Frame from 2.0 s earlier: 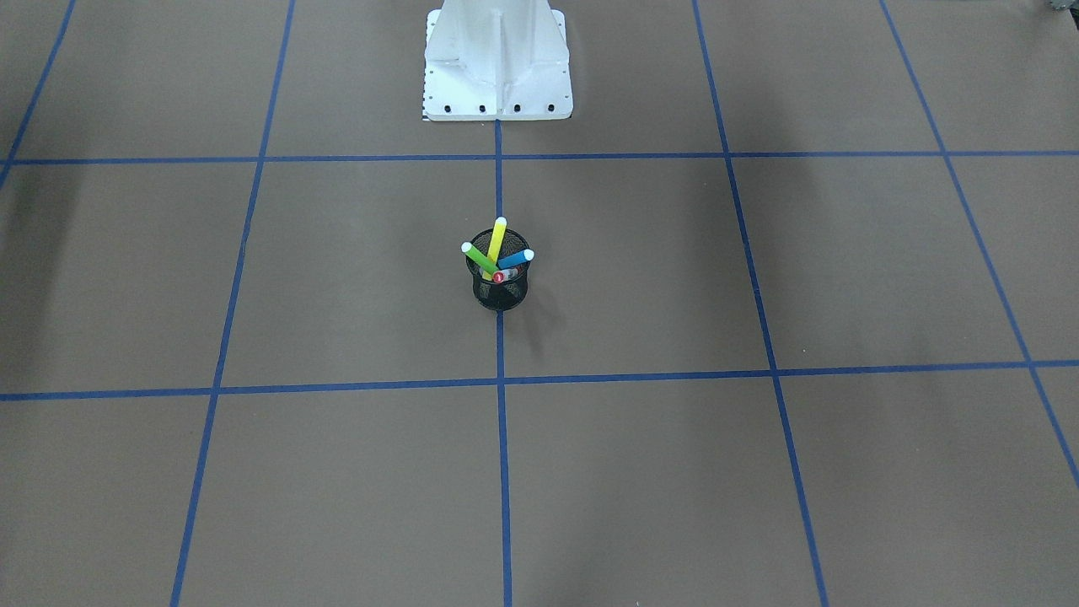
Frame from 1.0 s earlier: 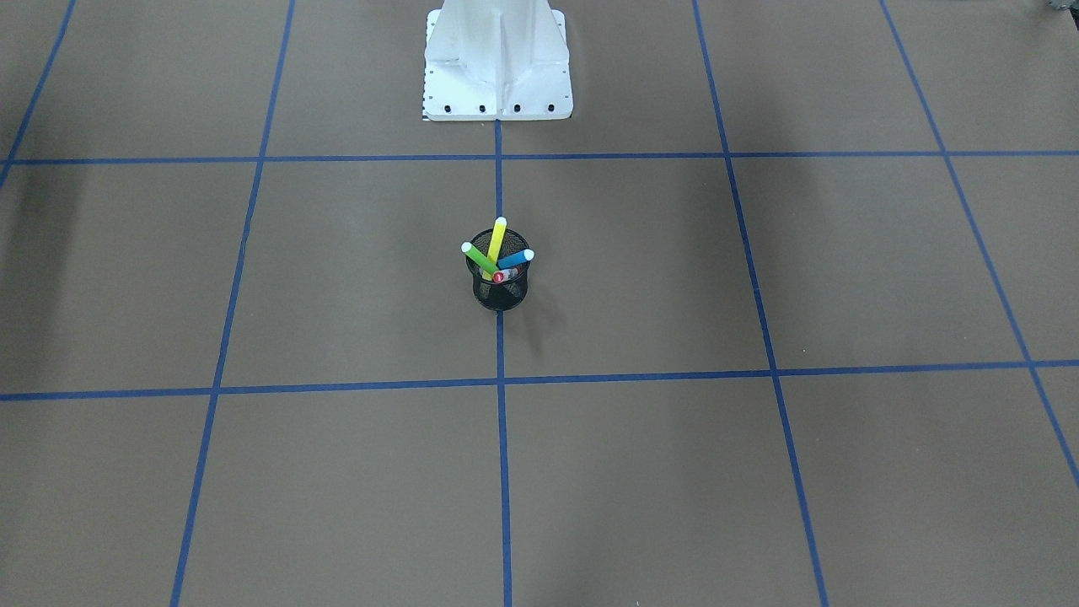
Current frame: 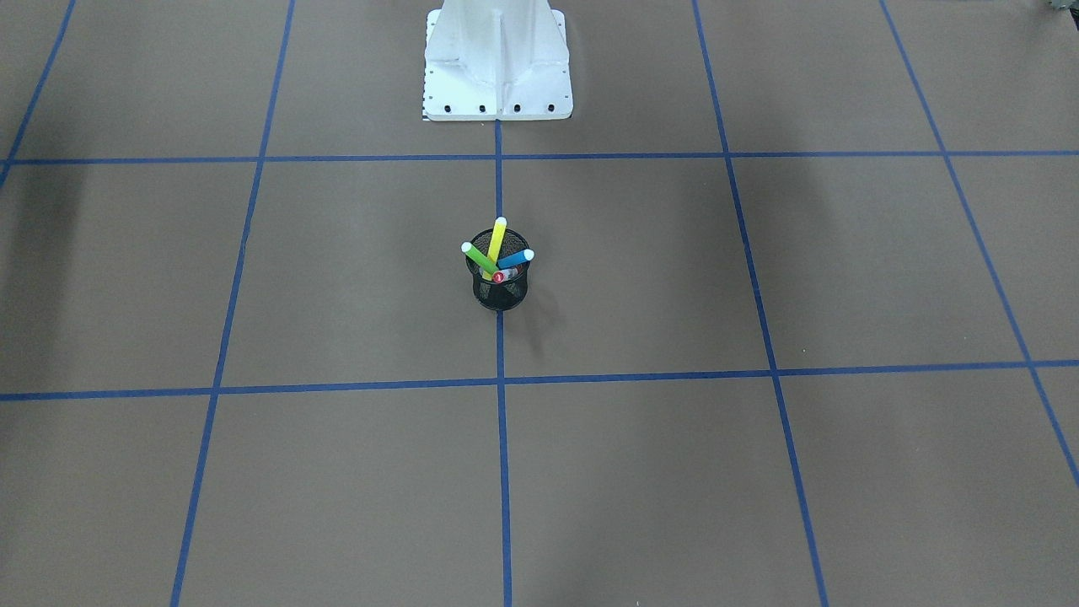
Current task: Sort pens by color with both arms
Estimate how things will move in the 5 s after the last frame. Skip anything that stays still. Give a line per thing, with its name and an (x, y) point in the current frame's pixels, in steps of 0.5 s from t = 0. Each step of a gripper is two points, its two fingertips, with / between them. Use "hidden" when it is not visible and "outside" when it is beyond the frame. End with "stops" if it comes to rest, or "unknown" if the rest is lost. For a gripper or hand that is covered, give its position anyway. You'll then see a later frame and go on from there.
robot's left gripper: outside outside outside/(1074, 219) (1039, 267)/(960, 244) (918, 276)/(844, 258) (781, 270)/(710, 259) (678, 251)/(612, 245) (627, 236)/(564, 228) (596, 252)/(541, 241) (565, 259)/(525, 249) (554, 267)/(516, 257)
robot's right gripper: outside outside outside (82, 308)/outside (178, 324)/(94, 356) (237, 321)/(158, 343) (280, 317)/(205, 329) (290, 318)/(216, 327) (298, 317)/(224, 326) stops

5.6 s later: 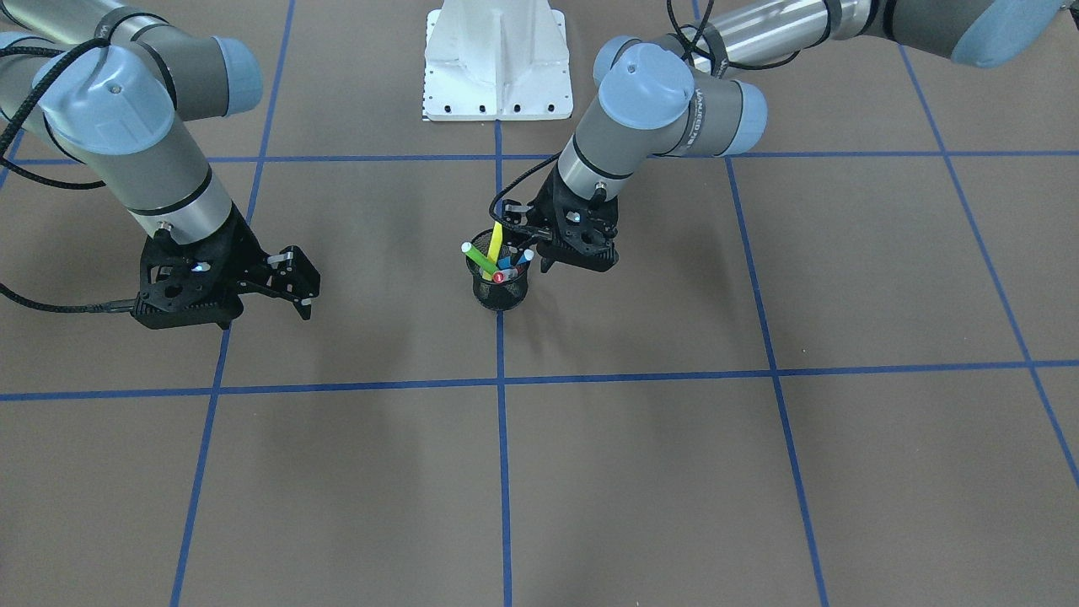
blue pen: (507, 265) (507, 265) (506, 263) (503, 256) (500, 250) (493, 259) (474, 321) (454, 383) (434, 416) (413, 436) (394, 454)
robot's left gripper: (543, 268)/(514, 261) (538, 266)/(515, 260) (530, 263)/(518, 260) (518, 246)/(508, 243) (518, 234)/(507, 230) (536, 246)/(525, 242) (546, 276)/(534, 273) (517, 345)/(504, 344) (443, 409)/(430, 412) (428, 418)/(416, 421) (428, 427)/(421, 429)
robot's right gripper: (306, 316)/(232, 325) (306, 316)/(233, 325) (307, 316)/(233, 325) (307, 316)/(233, 325) (306, 316)/(232, 325) (300, 318)/(226, 328) (259, 331)/(179, 345) (180, 339)/(92, 359) (125, 343)/(33, 367) stops

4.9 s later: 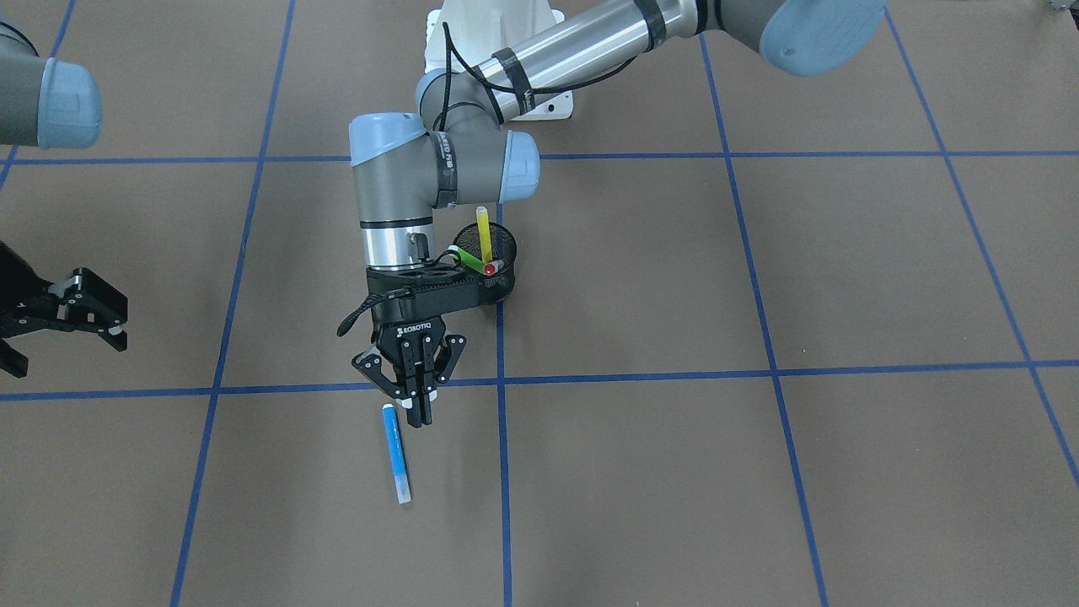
blue pen: (396, 454) (385, 457) (373, 460) (364, 462) stops
robot's left gripper: (425, 425)/(420, 427) (429, 427)/(415, 431) (420, 399)/(373, 408) (455, 339)/(377, 348) (548, 287)/(471, 286) (680, 277)/(605, 266) (779, 281)/(705, 264) (871, 283)/(793, 259) (888, 282)/(809, 258) stops
robot's right gripper: (122, 345)/(30, 369) (127, 344)/(36, 369) (136, 346)/(46, 371) (140, 349)/(51, 373) (165, 347)/(77, 368) (256, 335)/(174, 347) (375, 308)/(298, 313) (477, 274)/(402, 275) (516, 258)/(453, 257) (497, 268)/(474, 268) (503, 275)/(480, 276)

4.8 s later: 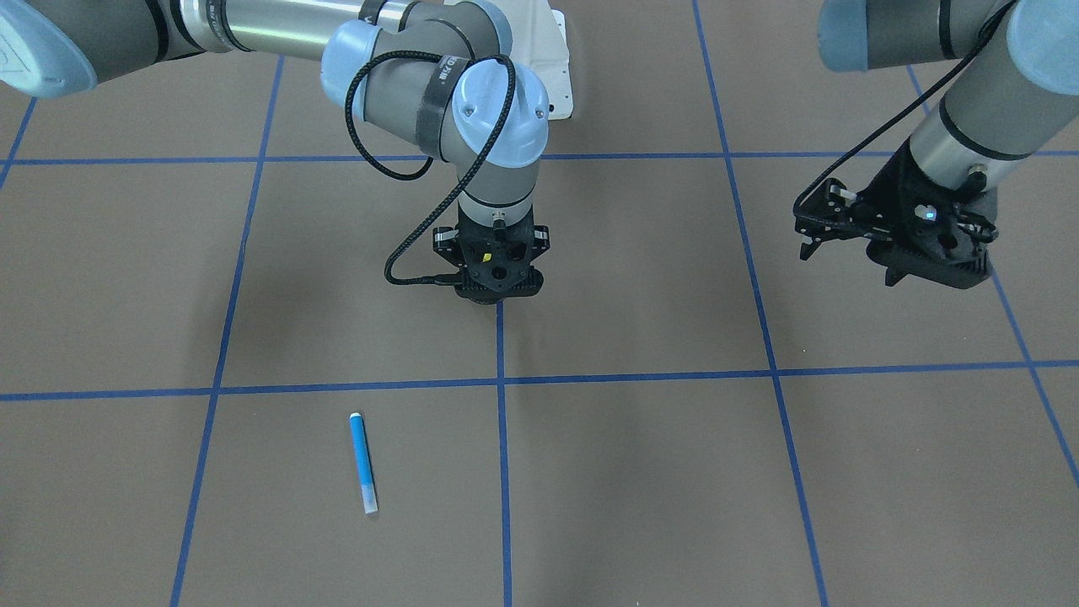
red and white marker: hidden hidden hidden hidden hidden hidden (442, 357) (434, 388) (421, 444) (412, 479) (414, 464)
robot's right gripper: (500, 272)/(478, 273) (503, 276)/(479, 277) (500, 276)/(480, 277) (498, 272)/(485, 273) (498, 266)/(484, 267) (478, 262)/(463, 263) (450, 310)/(433, 310) (433, 409)/(415, 407) (409, 465)/(393, 461) (411, 455)/(396, 451) (399, 441)/(385, 438)

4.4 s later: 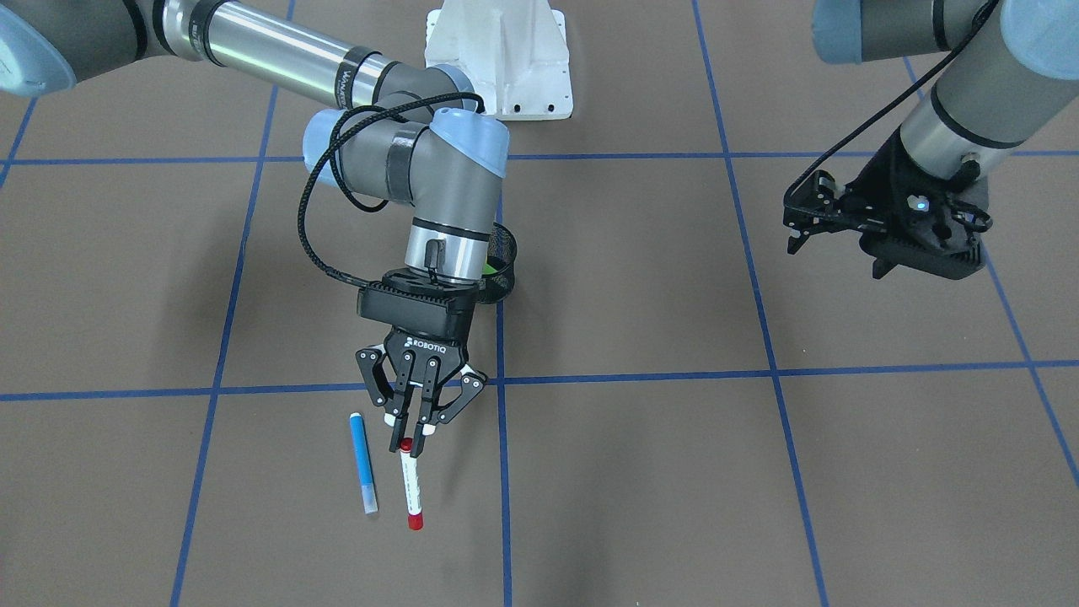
red and white marker: (411, 484) (413, 468) (415, 453) (416, 440) stops
robot's left gripper: (871, 272)/(793, 249) (869, 272)/(791, 249) (868, 273)/(790, 250) (868, 274)/(790, 251) (856, 272)/(777, 254) (788, 265)/(714, 252) (712, 260)/(640, 250) (641, 276)/(569, 270) (567, 266)/(495, 265) (492, 245)/(427, 248) (481, 244)/(422, 251)
robot's right gripper: (410, 459)/(395, 455) (401, 446)/(387, 443) (401, 427)/(381, 424) (423, 411)/(379, 408) (433, 411)/(377, 410) (397, 416)/(324, 412) (328, 403)/(249, 402) (256, 396)/(173, 403) (176, 410)/(93, 424) (147, 414)/(64, 430) (144, 415)/(61, 430)

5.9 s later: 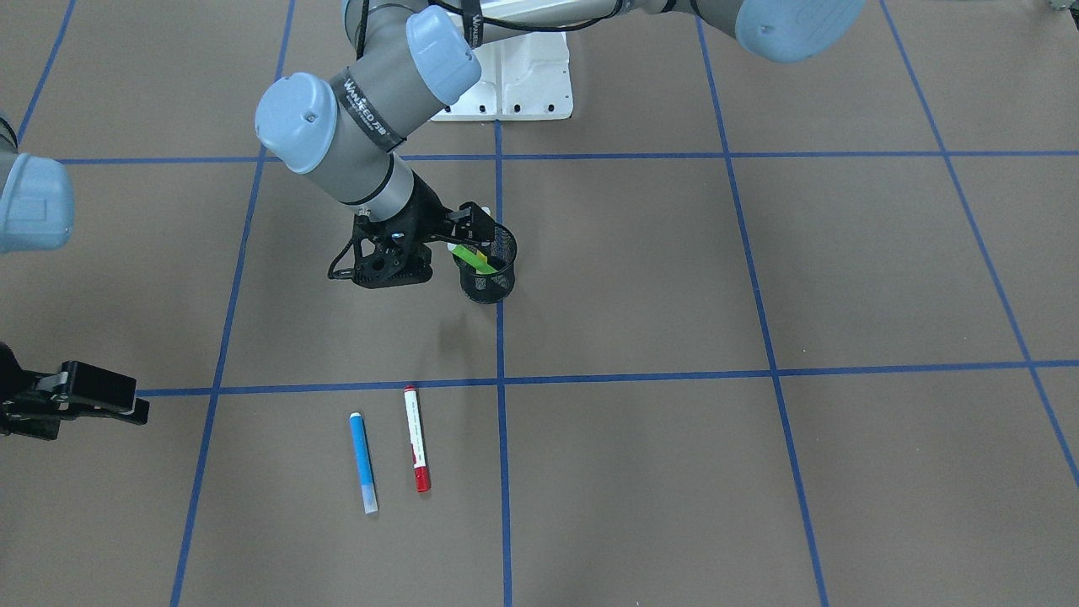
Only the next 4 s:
green pen: (477, 263) (477, 263) (477, 263) (477, 263) (477, 263) (476, 261) (471, 251) (467, 241) (462, 235)
robot's left gripper: (489, 251)/(434, 258) (484, 249)/(438, 254) (483, 251)/(443, 254) (482, 253)/(447, 256) (474, 254)/(454, 256) (465, 248)/(454, 249) (460, 235)/(449, 236) (457, 223)/(446, 224) (457, 210)/(445, 211)

